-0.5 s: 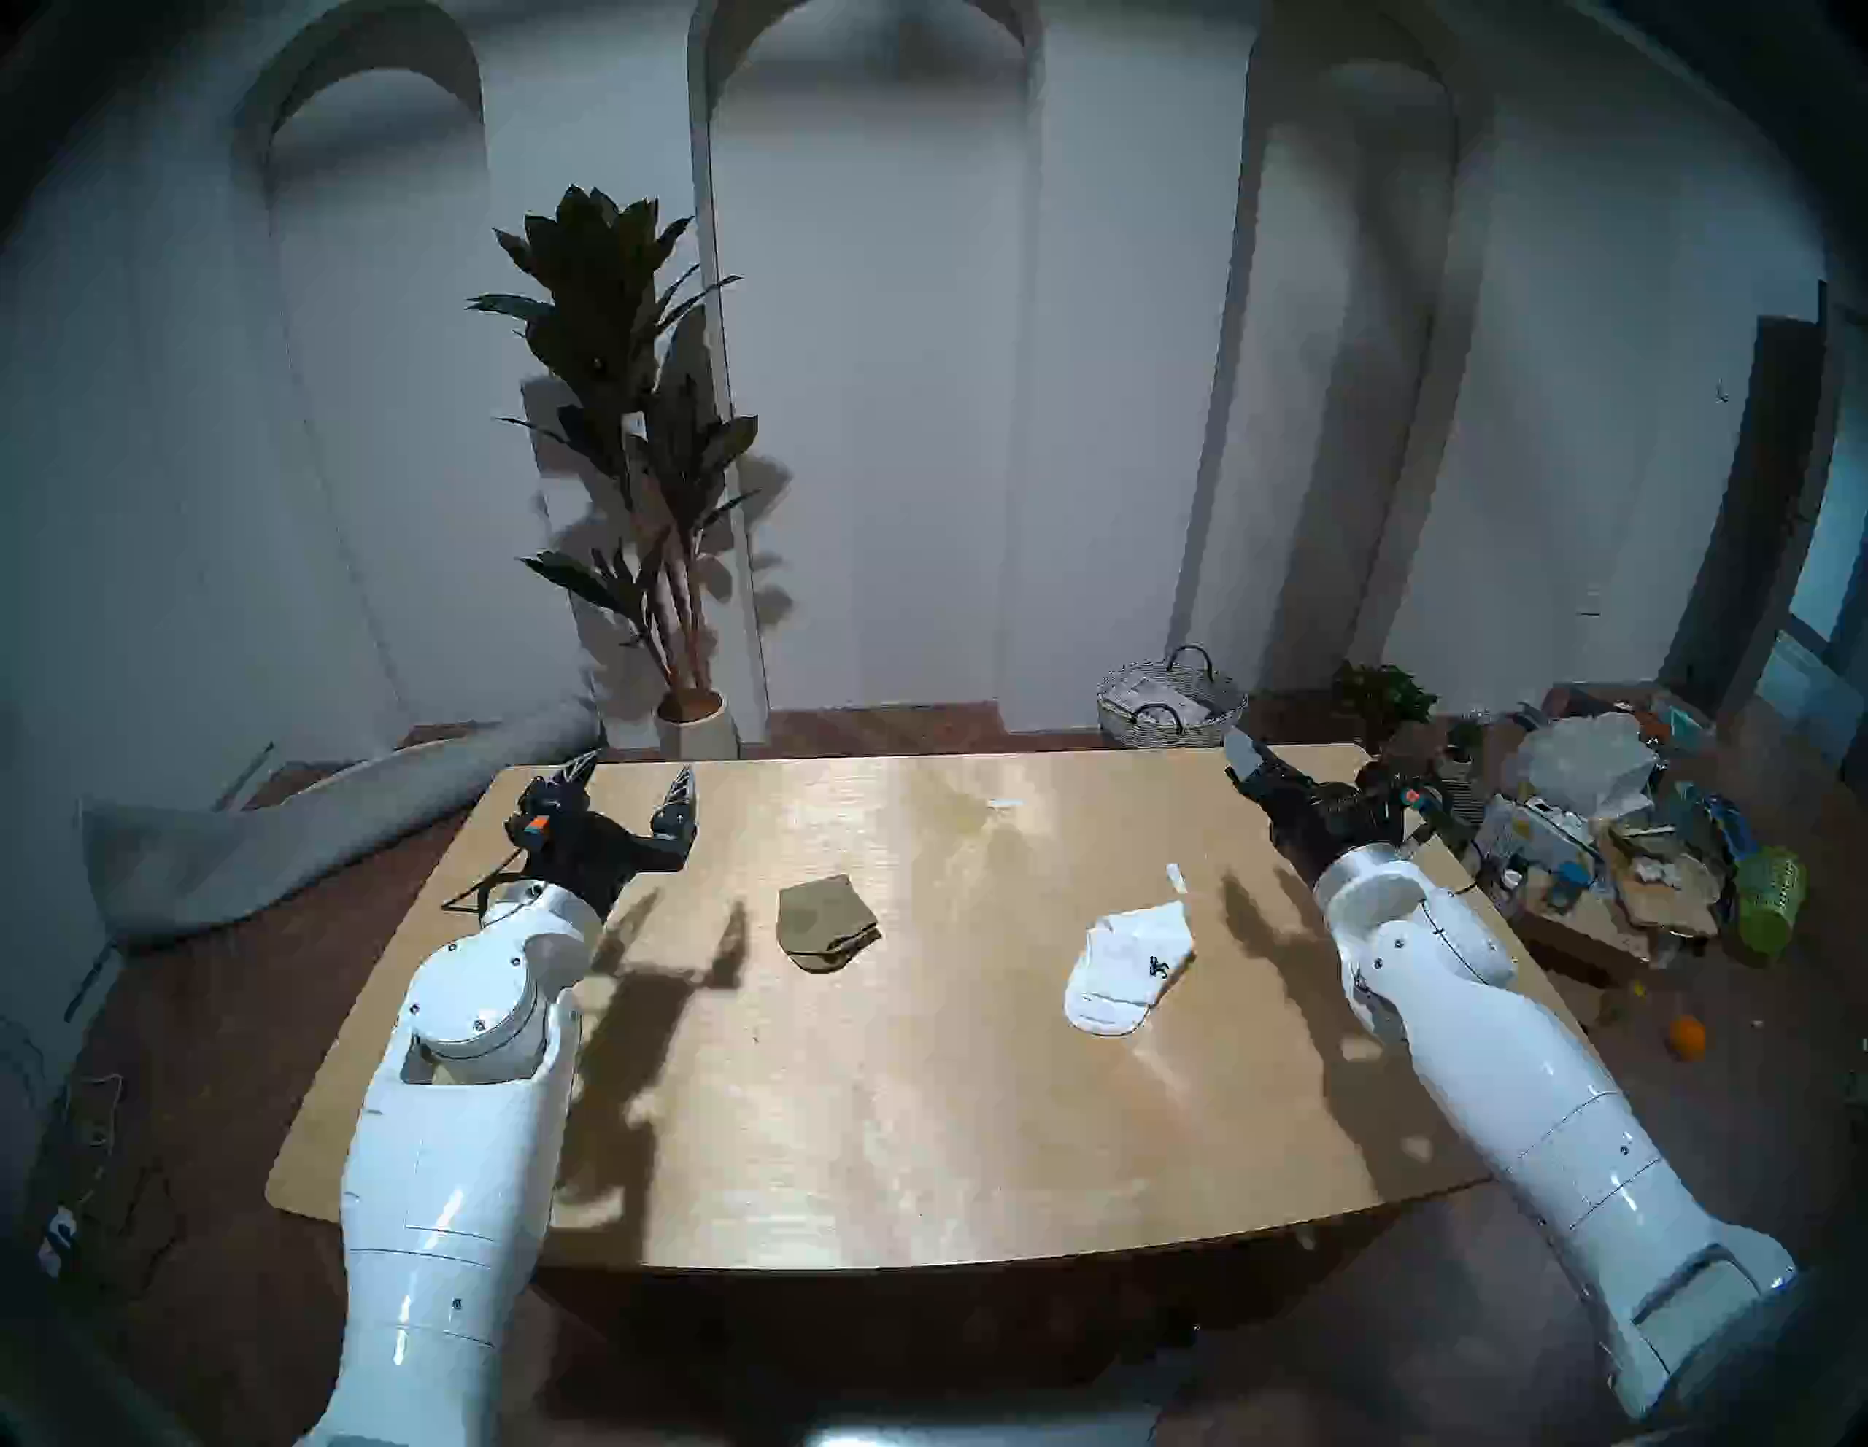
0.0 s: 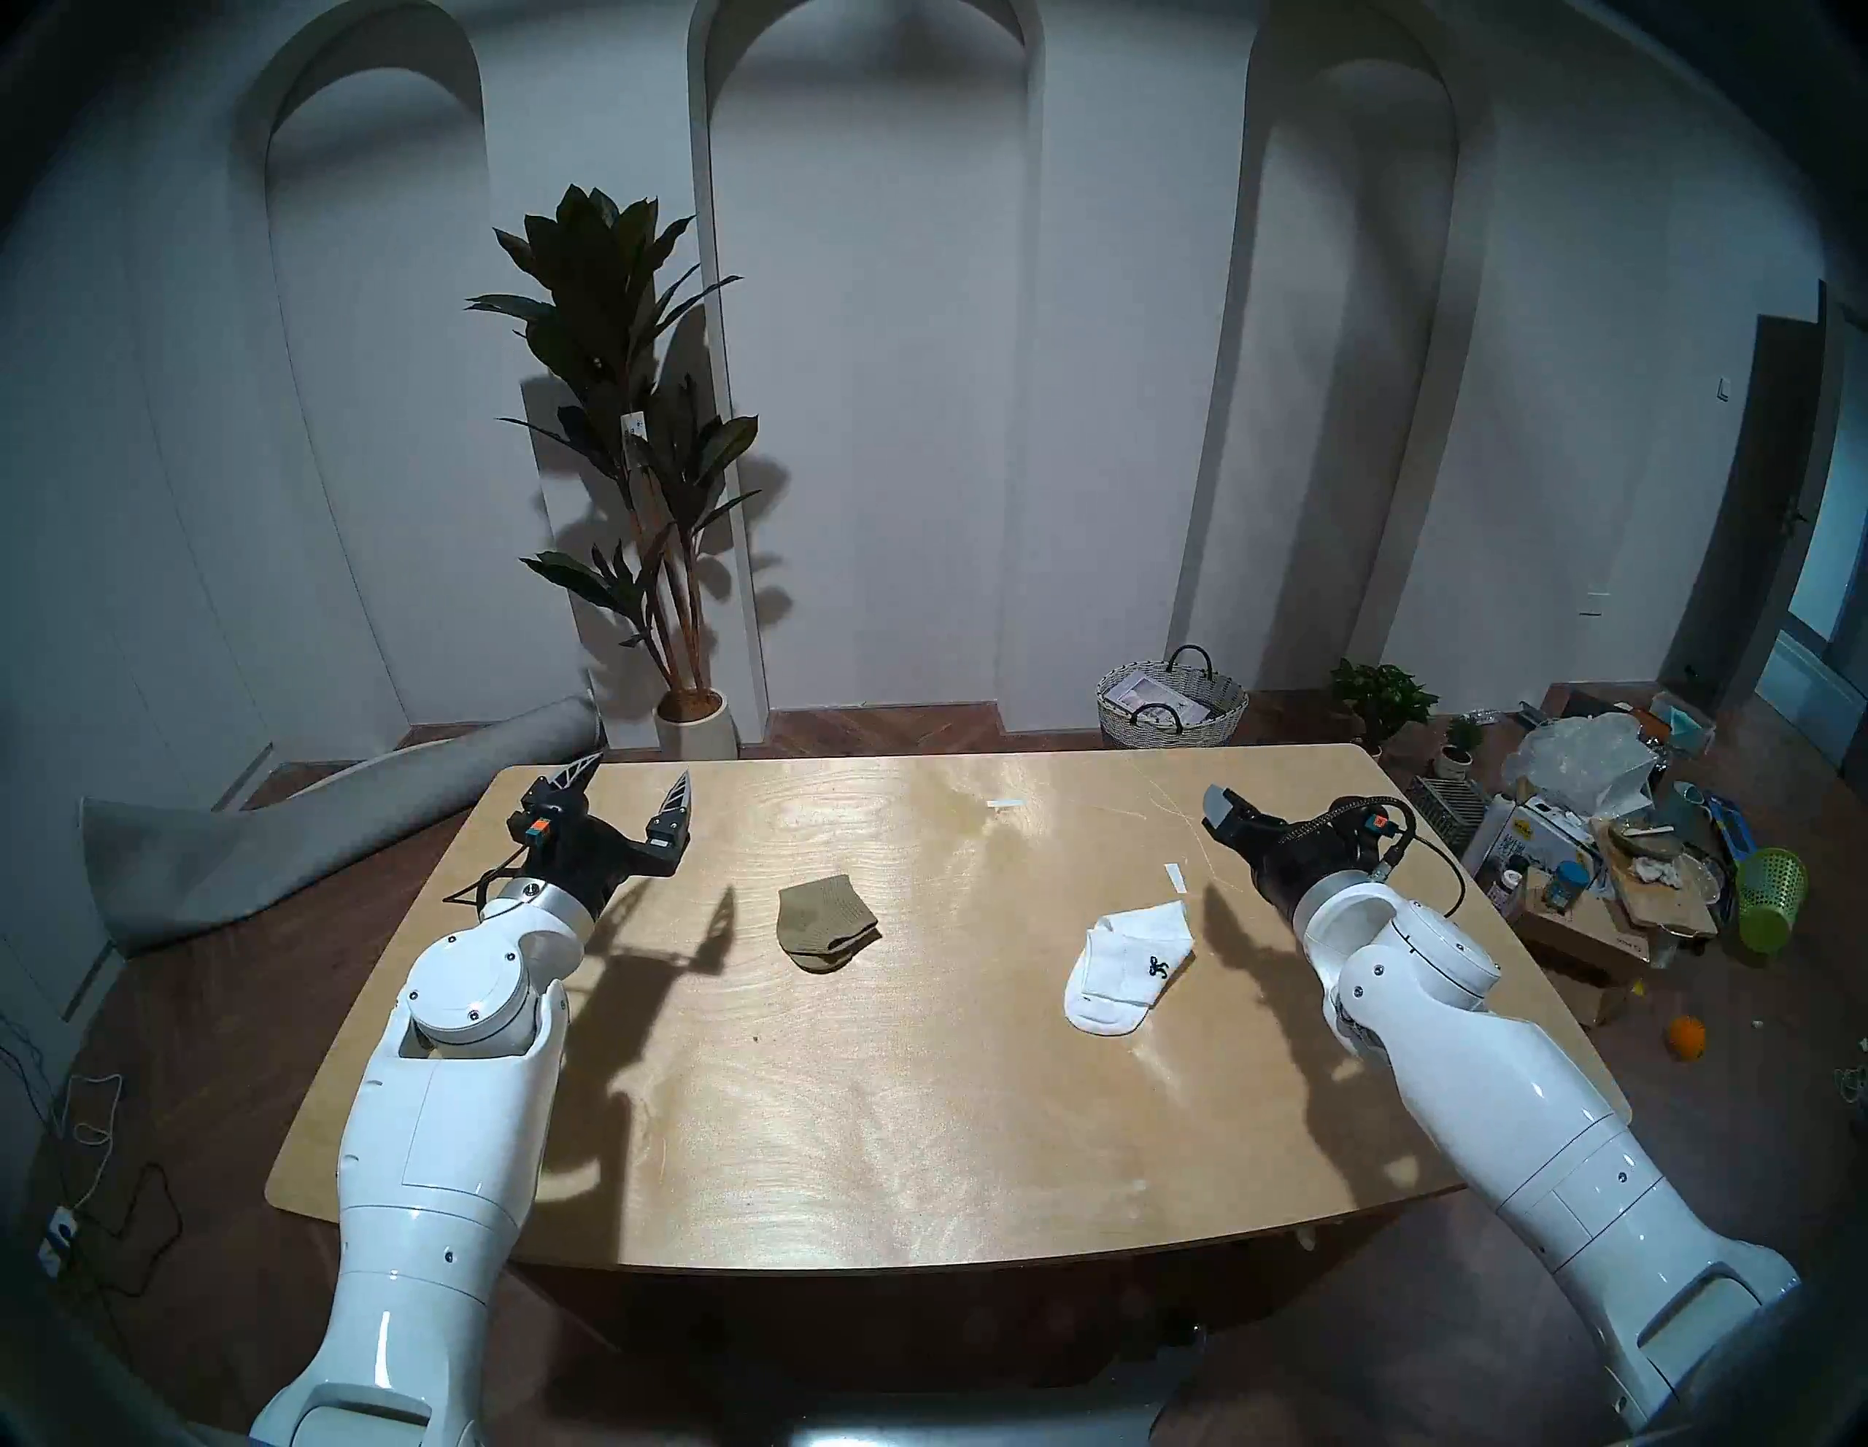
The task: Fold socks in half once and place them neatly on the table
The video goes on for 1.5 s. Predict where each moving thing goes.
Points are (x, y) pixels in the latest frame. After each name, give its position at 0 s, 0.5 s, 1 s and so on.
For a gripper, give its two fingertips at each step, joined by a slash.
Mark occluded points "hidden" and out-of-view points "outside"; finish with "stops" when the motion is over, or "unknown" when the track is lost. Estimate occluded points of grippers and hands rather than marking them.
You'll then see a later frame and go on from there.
robot's right gripper: (1270, 822)/(1211, 791) (1287, 766)/(1219, 754) stops

